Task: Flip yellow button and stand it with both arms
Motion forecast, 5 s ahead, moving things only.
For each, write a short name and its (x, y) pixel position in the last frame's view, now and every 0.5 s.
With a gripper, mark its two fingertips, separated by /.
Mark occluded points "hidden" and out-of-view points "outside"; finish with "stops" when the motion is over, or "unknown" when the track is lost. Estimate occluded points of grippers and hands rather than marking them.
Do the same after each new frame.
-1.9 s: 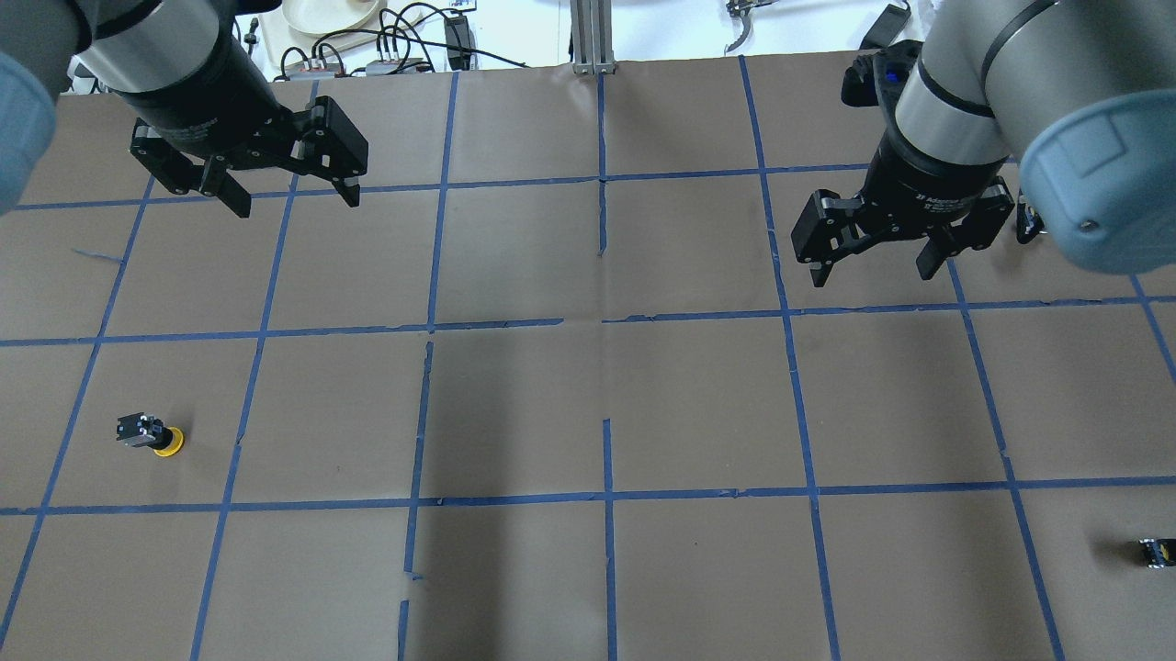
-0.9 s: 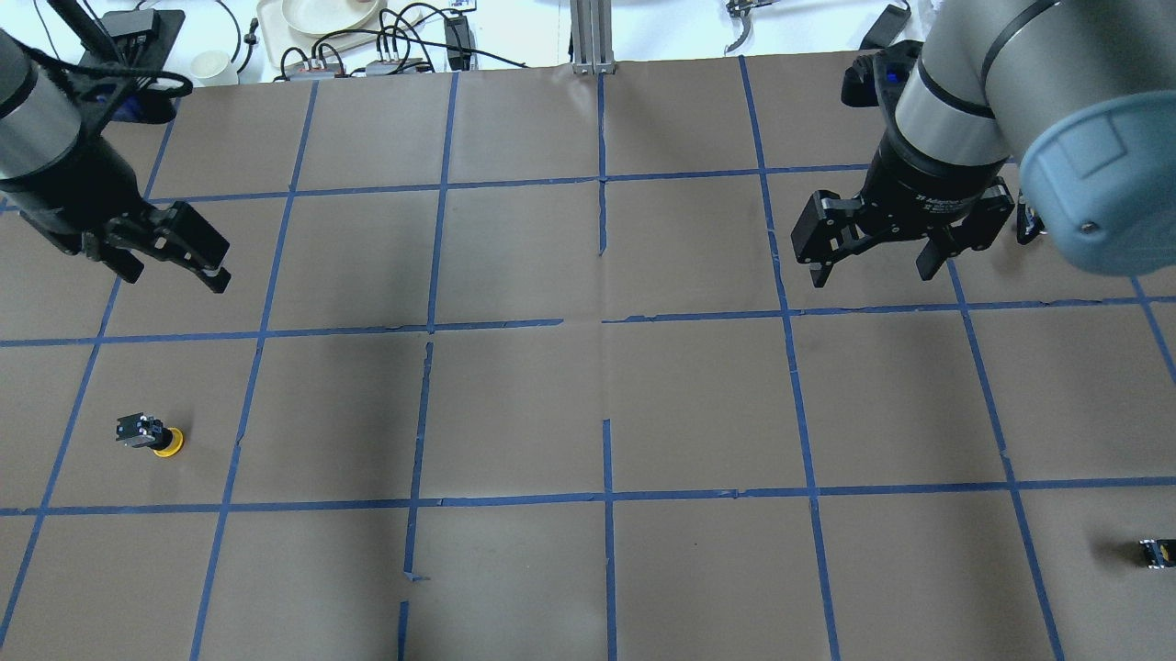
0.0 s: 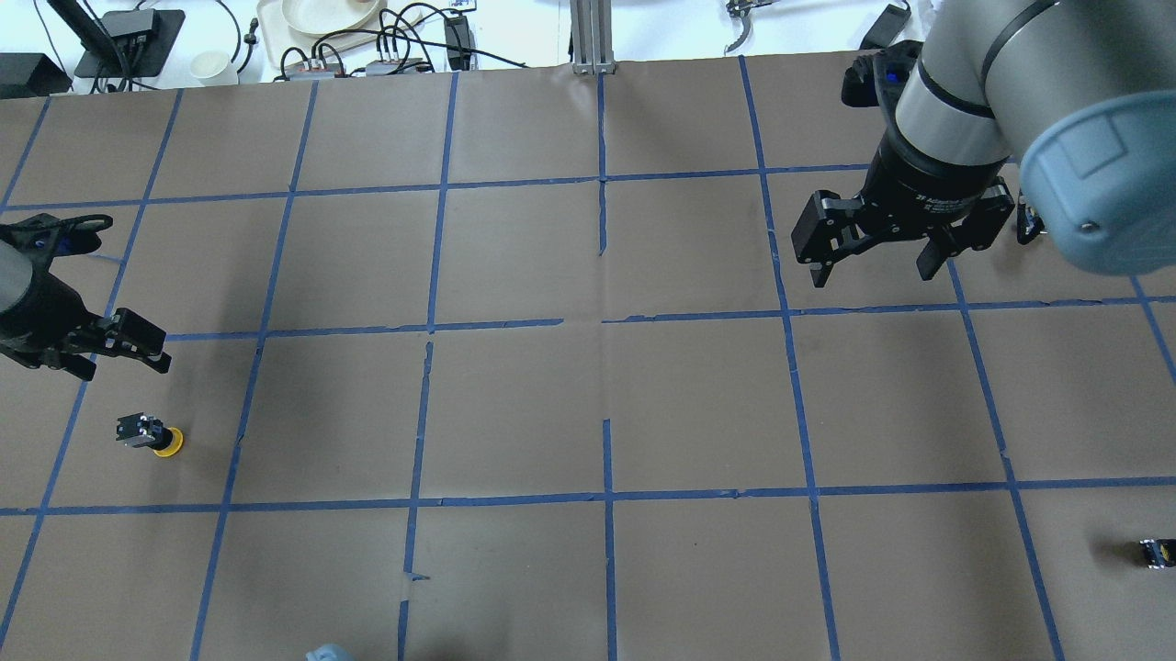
yellow push button: (149, 435) (149, 435) (149, 435) (149, 435) (145, 421) (195, 385) (327, 345) (468, 255) (541, 150) (564, 109) (564, 108)
robot's left gripper: (97, 374)/(167, 366) (111, 408)/(178, 392) (112, 428)/(176, 411) (118, 432)/(174, 418) (129, 422)/(158, 416) (159, 377)/(185, 374) (309, 336)/(328, 329) (455, 261)/(464, 241) (531, 154)/(527, 115) (554, 122)/(544, 77) (555, 122)/(545, 77)
robot's right gripper: (821, 278)/(919, 272) (823, 282)/(922, 275) (831, 291)/(930, 283) (834, 282)/(933, 275) (833, 223)/(939, 222) (788, 216)/(892, 239) (745, 203)/(840, 244) (702, 152)/(776, 229) (684, 91)/(730, 193) (667, 43)/(696, 157) (648, 15)/(670, 136)

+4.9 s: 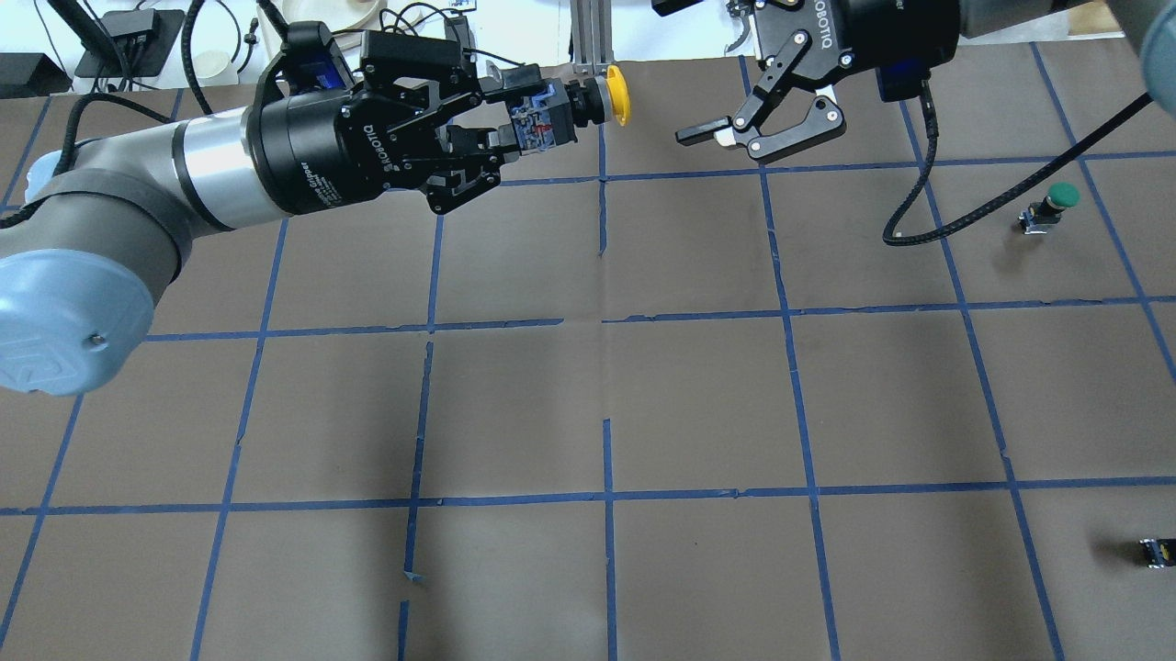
yellow push button: (564, 108) (564, 108) (564, 108) (564, 109) (566, 112) (599, 113) (690, 112) (780, 173) (902, 275) (1021, 310) (1085, 326)
robot's left gripper: (555, 122)/(545, 77) (555, 122)/(545, 78) (555, 123)/(545, 78) (556, 123)/(546, 79) (557, 126)/(547, 81) (552, 148)/(534, 66) (544, 190)/(536, 90) (520, 225)/(539, 138) (442, 267)/(505, 217) (270, 258)/(368, 239) (221, 233)/(324, 223)
robot's right gripper: (651, 15)/(674, 136) (618, 48)/(642, 166) (593, 56)/(617, 175) (589, 66)/(608, 160) (586, 89)/(597, 145) (592, 84)/(603, 139) (701, 67)/(708, 118) (794, 143)/(815, 185) (891, 251)/(927, 269) (1012, 287)/(1047, 288) (1111, 322)/(1133, 305)

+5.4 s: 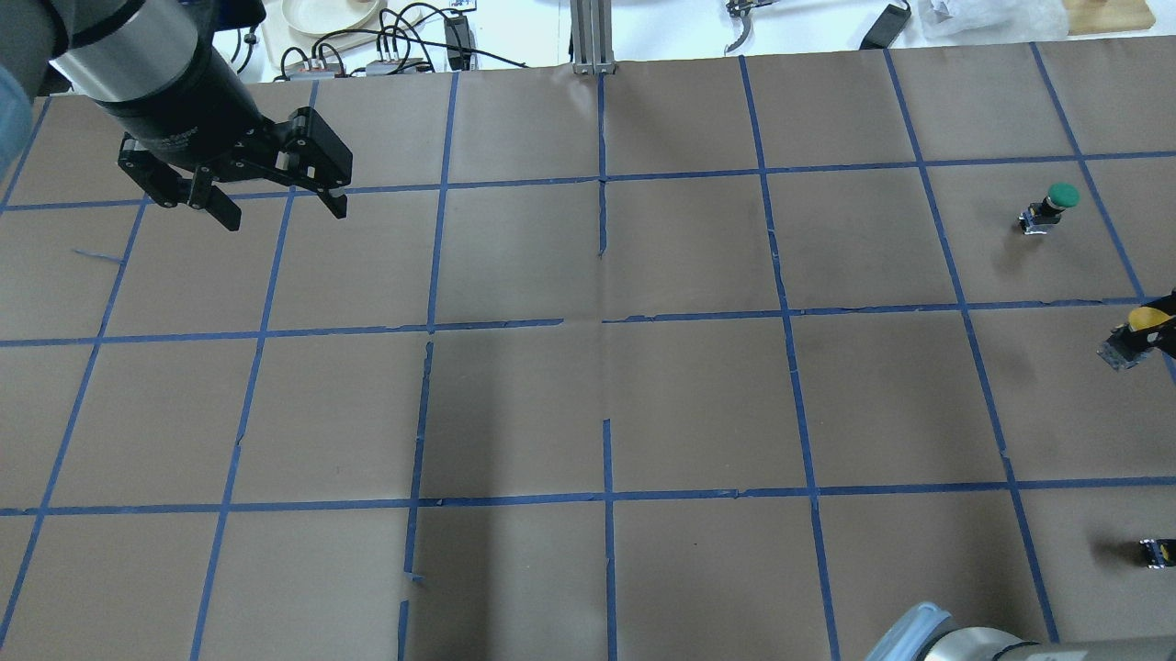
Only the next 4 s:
yellow push button: (1134, 338) (1124, 344) (1117, 349) (1105, 364) stops
robot's right gripper: (1140, 338)/(1153, 313) (1134, 351)/(1137, 322) (1130, 358)/(1127, 327) (1116, 373)/(1112, 343) (1120, 384)/(1114, 335) (1154, 365)/(1163, 301) (1147, 323)/outside (1020, 290)/(1107, 281) (879, 245)/(979, 263)

